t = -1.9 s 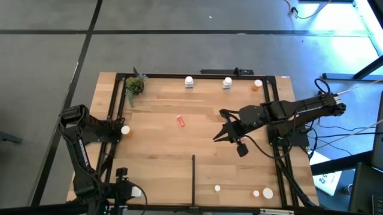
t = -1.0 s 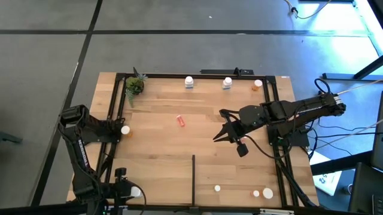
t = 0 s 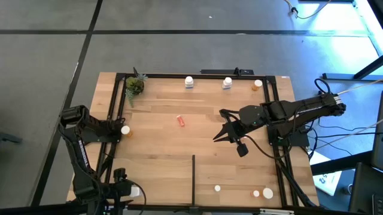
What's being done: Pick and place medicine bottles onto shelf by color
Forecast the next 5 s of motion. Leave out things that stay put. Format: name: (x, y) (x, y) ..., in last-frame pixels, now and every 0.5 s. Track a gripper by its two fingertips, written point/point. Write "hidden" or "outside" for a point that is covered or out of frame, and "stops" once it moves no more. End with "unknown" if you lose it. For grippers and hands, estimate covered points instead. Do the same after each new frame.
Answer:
robot's left gripper: (133, 185)/(132, 200) (132, 182)/(130, 198) (136, 164)/(137, 179) (148, 138)/(157, 147) (154, 122)/(163, 130) (156, 118)/(165, 126) (164, 118)/(174, 125) (168, 114)/(179, 118) (166, 118)/(177, 122) (156, 115)/(168, 118) (144, 114)/(156, 116)
robot's right gripper: (214, 142)/(213, 140) (214, 142)/(213, 140) (214, 142)/(213, 140) (214, 142)/(213, 140) (214, 142)/(213, 140) (210, 130)/(210, 129) (210, 125)/(210, 123) (214, 120)/(214, 118) (215, 106)/(216, 105) (205, 101)/(205, 101) (202, 104)/(202, 104)

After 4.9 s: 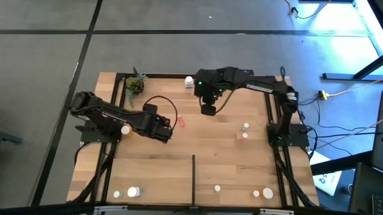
robot's left gripper: (146, 114)/(159, 117) (139, 113)/(152, 116) (139, 114)/(152, 119) (139, 117)/(151, 122) stops
robot's right gripper: (203, 102)/(203, 102) (193, 111)/(193, 111) (186, 115)/(186, 115) (182, 121)/(183, 118) stops

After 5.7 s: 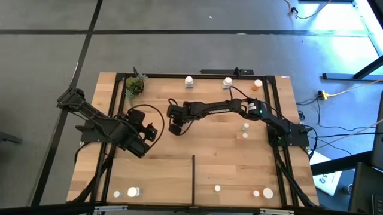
small red medicine bottle with white cap: hidden hidden hidden (157, 127) (152, 127) (151, 127) (150, 129) (150, 131) stops
robot's left gripper: (140, 118)/(151, 123) (138, 116)/(150, 121) (137, 112)/(147, 122) (138, 116)/(144, 129) (140, 119)/(146, 132) (140, 119)/(146, 132) (142, 121)/(147, 134) (141, 122)/(146, 135) (142, 124)/(147, 137) stops
robot's right gripper: (176, 121)/(177, 118) (173, 129)/(174, 125) (165, 128)/(165, 124) (156, 130)/(156, 126) (151, 129)/(151, 125) (150, 129)/(150, 124) (150, 128)/(150, 124) (149, 133)/(148, 129) stops

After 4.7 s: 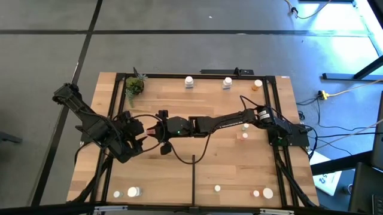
robot's right gripper: (148, 134)/(148, 130) (148, 134)/(148, 130) (148, 133)/(148, 129) (148, 134)/(148, 129) (148, 134)/(148, 130) (148, 134)/(148, 130) (148, 134)/(148, 130) (148, 134)/(148, 130) (149, 135)/(148, 129) (150, 134)/(150, 126) (157, 132)/(157, 124)

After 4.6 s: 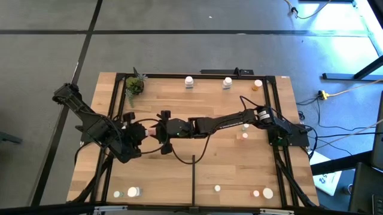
small red medicine bottle with white cap: (151, 133) (151, 132) (149, 138) (147, 149) (148, 159) (149, 165) (150, 167) hidden hidden hidden hidden
robot's left gripper: (146, 132)/(147, 137) (145, 133)/(146, 137) (143, 138)/(144, 143) (141, 149)/(142, 153) (143, 160)/(143, 164) (144, 165)/(143, 169) (144, 164)/(143, 169) (144, 168)/(143, 172) (144, 172)/(143, 176) stops
robot's right gripper: (151, 134)/(151, 126) (158, 132)/(158, 124) (163, 129)/(163, 122) (170, 133)/(169, 124) (173, 142)/(172, 133) (176, 145)/(175, 135) (177, 153)/(177, 142) stops

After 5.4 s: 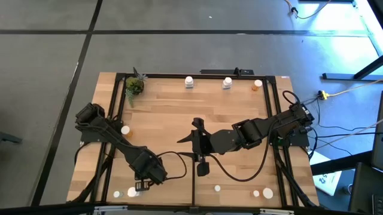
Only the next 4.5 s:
robot's left gripper: (140, 170)/(140, 174) (138, 171)/(138, 175) (139, 171)/(140, 176) (140, 171)/(140, 176) (141, 170)/(141, 178) (138, 168)/(138, 177) (136, 160)/(135, 169) (136, 160)/(137, 169) (139, 163)/(139, 171) (143, 166)/(142, 175)

